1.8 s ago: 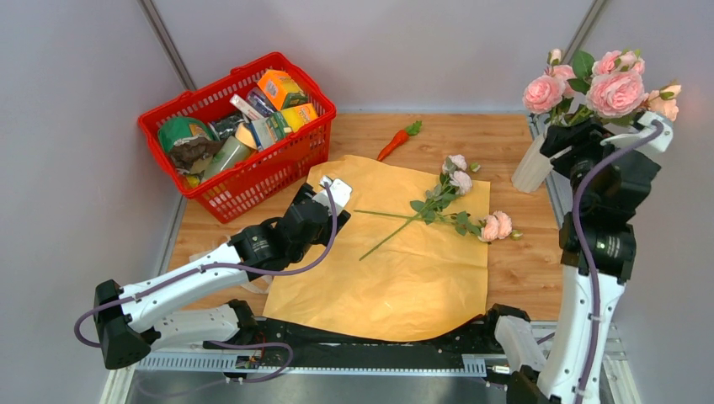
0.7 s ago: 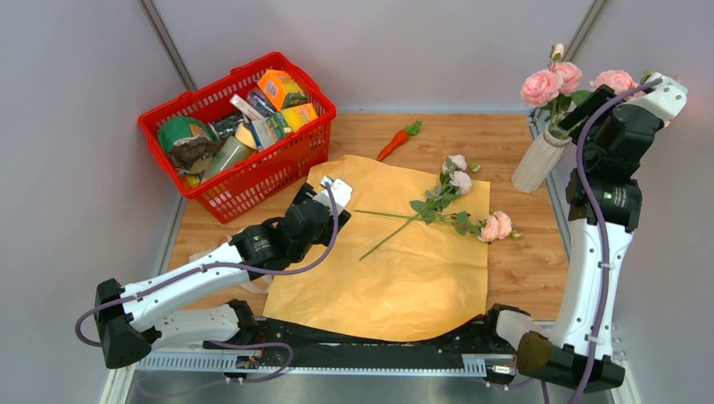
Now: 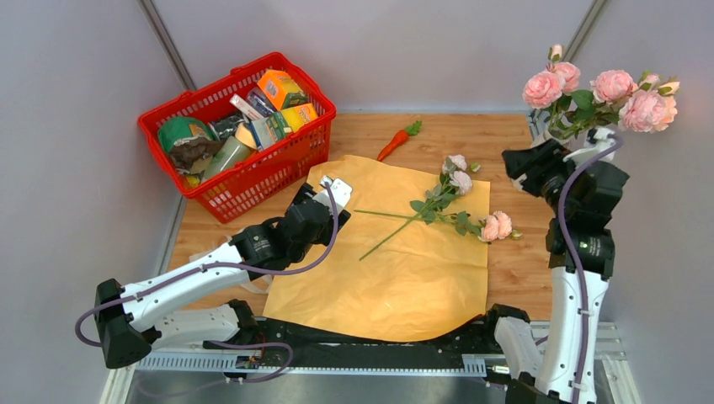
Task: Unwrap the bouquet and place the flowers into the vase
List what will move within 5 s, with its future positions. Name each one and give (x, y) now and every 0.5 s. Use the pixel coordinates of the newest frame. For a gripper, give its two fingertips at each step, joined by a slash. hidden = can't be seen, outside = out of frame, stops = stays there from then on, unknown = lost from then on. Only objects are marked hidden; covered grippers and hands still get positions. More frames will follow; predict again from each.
peach rose stem: (463, 223) (463, 223) (463, 223) (463, 223) (462, 222) (462, 217) (474, 195) (492, 160) (528, 123) (583, 92) (590, 74)
robot's right gripper: (505, 152)/(522, 162) (447, 210)/(454, 223) (438, 216)/(440, 225) (438, 213)/(439, 223) (440, 217)/(441, 226) (442, 215)/(442, 217) (453, 204)/(453, 204) (470, 175)/(470, 175) (489, 135)/(489, 135) (557, 106)/(557, 106) (581, 97)/(581, 97)

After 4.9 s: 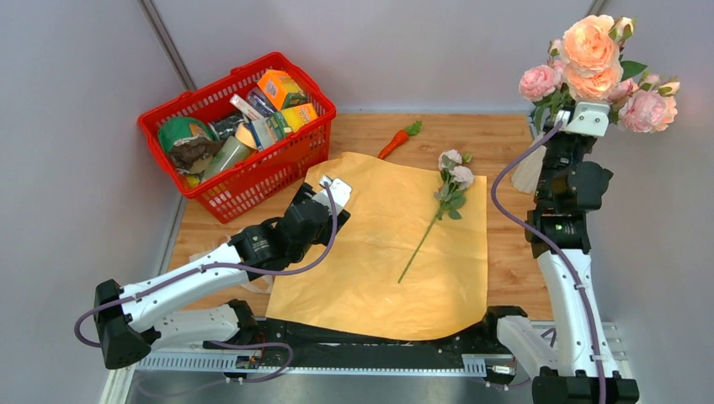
peach rose stem: (588, 74) (609, 74) (606, 85) (594, 95) (588, 97) (586, 100) stops
pale pink rose stem: (444, 202) (444, 202) (444, 202) (444, 202) (444, 202) (444, 202) (444, 202) (444, 202) (444, 201) (445, 197) (448, 175)
robot's right gripper: (578, 97)/(578, 97) (590, 98)/(590, 98) (583, 112)/(583, 112) (575, 123)/(575, 123) (558, 124)/(585, 134) (529, 144)/(556, 156) (479, 192)/(491, 205) (442, 205)/(451, 217) (437, 200)/(445, 209) (438, 201)/(443, 206) (445, 183)/(445, 183)

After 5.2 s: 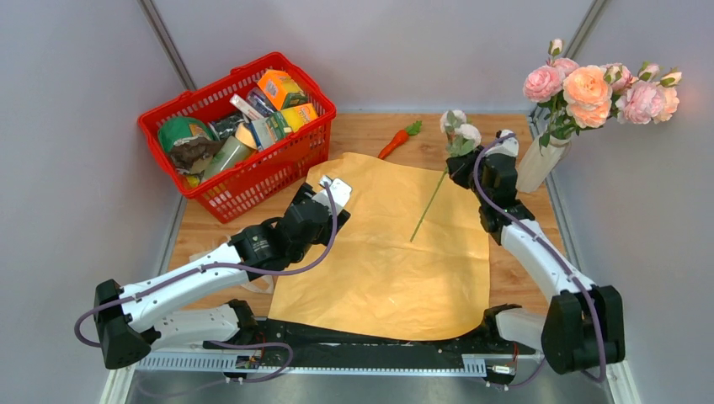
pale pink rose stem: (451, 156) (437, 175) (426, 182) (418, 181) (425, 183) (426, 180) (439, 151) (473, 112) (507, 74) (524, 57) (524, 58)
robot's left gripper: (309, 202)/(332, 218) (326, 207)/(348, 223) (384, 232)/(403, 240) (414, 242)/(424, 245) (412, 252)/(412, 252) (402, 243)/(402, 243) (407, 244)/(407, 244) (387, 232)/(405, 245) (333, 199)/(356, 215) (304, 204)/(328, 218) (306, 204)/(329, 219)
robot's right gripper: (450, 160)/(450, 160) (439, 184)/(439, 184) (424, 186)/(424, 186) (416, 189)/(416, 189) (408, 192)/(418, 196) (411, 194)/(423, 201) (409, 193)/(417, 197) (439, 153)/(441, 153) (515, 84)/(517, 83) (521, 72)/(522, 71) (536, 68)/(538, 67)

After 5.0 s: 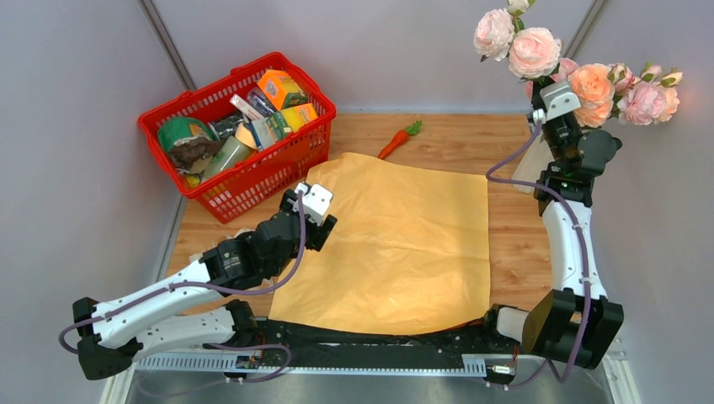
peach rose stem: (587, 102) (590, 102) (593, 103) (601, 104) (602, 104) (602, 104) (602, 104) (602, 104) (598, 103) (593, 103) (589, 102)
pale pink rose stem: (524, 58) (541, 61) (541, 74) (521, 88) (517, 89) (519, 88) (520, 88) (518, 88) (521, 86) (526, 83) (531, 82)
robot's right gripper: (537, 68)/(539, 67) (544, 76)/(546, 75) (548, 87)/(549, 87) (529, 98)/(559, 97) (523, 113)/(550, 116) (509, 123)/(537, 126) (511, 122)/(541, 122) (518, 94)/(566, 82) (488, 81)/(530, 57) (499, 73)/(539, 58) (508, 91)/(542, 83)

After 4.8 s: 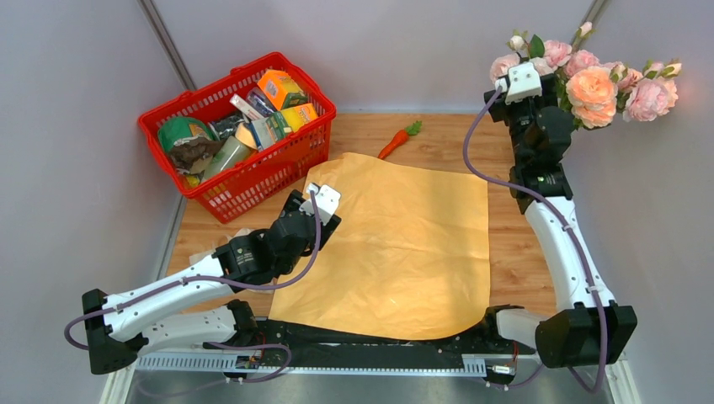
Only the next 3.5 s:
pale pink rose stem: (529, 80) (536, 87) (544, 93) (551, 94) stops
robot's left gripper: (303, 205)/(326, 219) (303, 205)/(326, 219) (303, 205)/(326, 219) (303, 205)/(325, 219) (300, 204)/(323, 217) (305, 209)/(329, 221) (301, 218)/(322, 227) (298, 221)/(319, 230)
robot's right gripper: (504, 88)/(538, 78) (517, 96)/(552, 91) (517, 111)/(550, 110) (489, 105)/(533, 98) (437, 122)/(475, 116) (420, 199)/(448, 195) (436, 215)/(463, 207) (442, 219)/(470, 212)

